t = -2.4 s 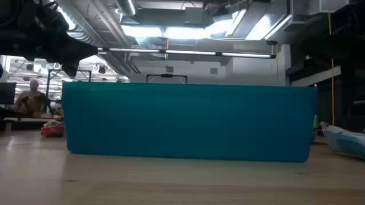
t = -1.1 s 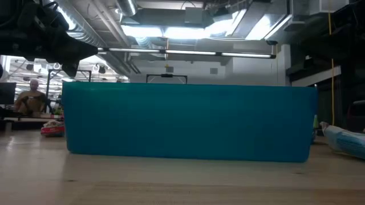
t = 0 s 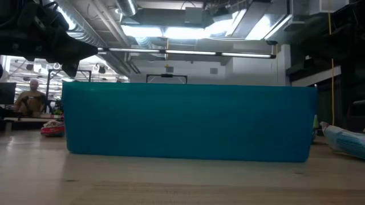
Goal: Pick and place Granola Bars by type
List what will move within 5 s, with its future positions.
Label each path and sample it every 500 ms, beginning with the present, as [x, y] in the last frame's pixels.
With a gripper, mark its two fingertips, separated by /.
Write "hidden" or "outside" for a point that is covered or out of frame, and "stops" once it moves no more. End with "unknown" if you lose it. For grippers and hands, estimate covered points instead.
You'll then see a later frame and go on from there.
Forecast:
robot's right gripper: [300, 45]/[299, 45] [298, 29]/[297, 30] [286, 34]/[286, 35] [289, 55]/[291, 60] [263, 90]/[271, 94] [268, 129]/[273, 128] [269, 136]/[273, 134] [266, 114]/[267, 114] [247, 53]/[248, 53] [246, 100]/[248, 101] [243, 128]/[246, 125]

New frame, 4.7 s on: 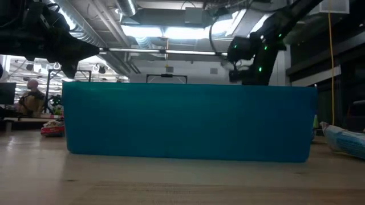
silver-wrapped granola bar: hidden hidden hidden [249, 61] [237, 68] [221, 76] [212, 81] hidden hidden hidden hidden
robot's left gripper: [99, 51]/[99, 51] [99, 51]/[99, 51] [99, 51]/[99, 51] [99, 51]/[99, 51] [99, 51]/[99, 51] [99, 51]/[99, 50] [101, 53]/[101, 52] [101, 53]/[101, 52] [93, 43]/[92, 42] [63, 50]/[61, 45] [62, 98]/[73, 90]
robot's right gripper: [245, 117]/[248, 116] [243, 129]/[246, 127] [243, 125]/[244, 125] [243, 73]/[243, 73] [235, 26]/[235, 26] [209, 30]/[209, 30] [203, 103]/[203, 104] [203, 105]/[202, 106] [186, 73]/[185, 76] [191, 39]/[190, 42] [191, 36]/[191, 38]

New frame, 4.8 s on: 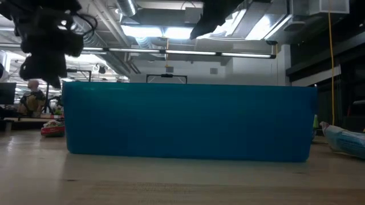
red-wrapped granola bar: [54, 129] [54, 129] [56, 129] [59, 128] [64, 127] [68, 126] [75, 94] [95, 50] [125, 37] [159, 29] [172, 56]
robot's left gripper: [59, 87]/[64, 78] [56, 109]/[71, 103] [40, 121]/[61, 118] [43, 133]/[65, 131] [57, 133]/[75, 131] [78, 129]/[79, 129] [80, 111]/[80, 111] [106, 39]/[107, 39] [125, 26]/[126, 26] [166, 28]/[166, 28] [180, 51]/[180, 51]
robot's right gripper: [191, 36]/[191, 38] [191, 36]/[191, 37] [192, 37]/[191, 38] [193, 37]/[192, 38] [193, 37]/[192, 38] [193, 37]/[192, 39] [199, 35]/[198, 37] [223, 37]/[223, 38] [233, 26]/[232, 27] [234, 27]/[234, 28] [235, 29]/[235, 30]

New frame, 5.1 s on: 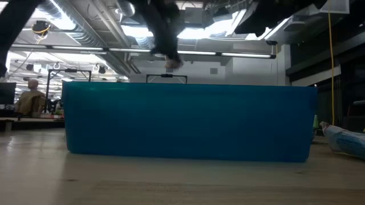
robot's left gripper: [178, 63]/[178, 63] [169, 104]/[169, 104] [170, 112]/[170, 112] [166, 113]/[169, 112] [158, 78]/[161, 77] [127, 55]/[131, 53] [125, 58]/[129, 55] [125, 91]/[131, 91] [118, 115]/[126, 113] [117, 122]/[125, 120] [120, 126]/[126, 124]

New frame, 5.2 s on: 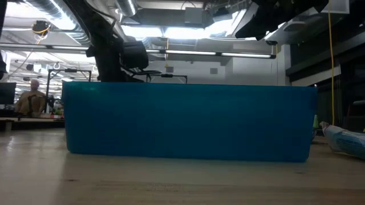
red-wrapped granola bar: hidden hidden hidden [135, 70] [163, 58] [180, 50] hidden hidden hidden hidden hidden
robot's left gripper: [121, 128]/[127, 126] [122, 129]/[124, 128] [130, 87]/[131, 86] [139, 70]/[139, 69] [183, 45]/[184, 44] [187, 70]/[188, 69] [184, 108]/[185, 108] [181, 111]/[182, 110] [178, 115]/[180, 114] [177, 112]/[180, 111] [160, 70]/[162, 68]

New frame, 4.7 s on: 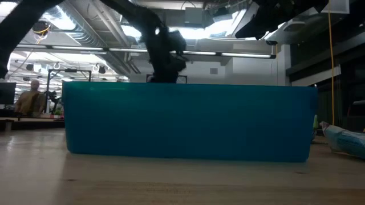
robot's left gripper: [172, 99]/[175, 98] [153, 54]/[155, 52] [123, 29]/[126, 27] [101, 25]/[103, 24] [87, 69]/[91, 66] [84, 87]/[94, 82] [81, 111]/[98, 103] [82, 131]/[99, 124] [82, 136]/[97, 131] [92, 130]/[94, 129] [127, 58]/[128, 57]

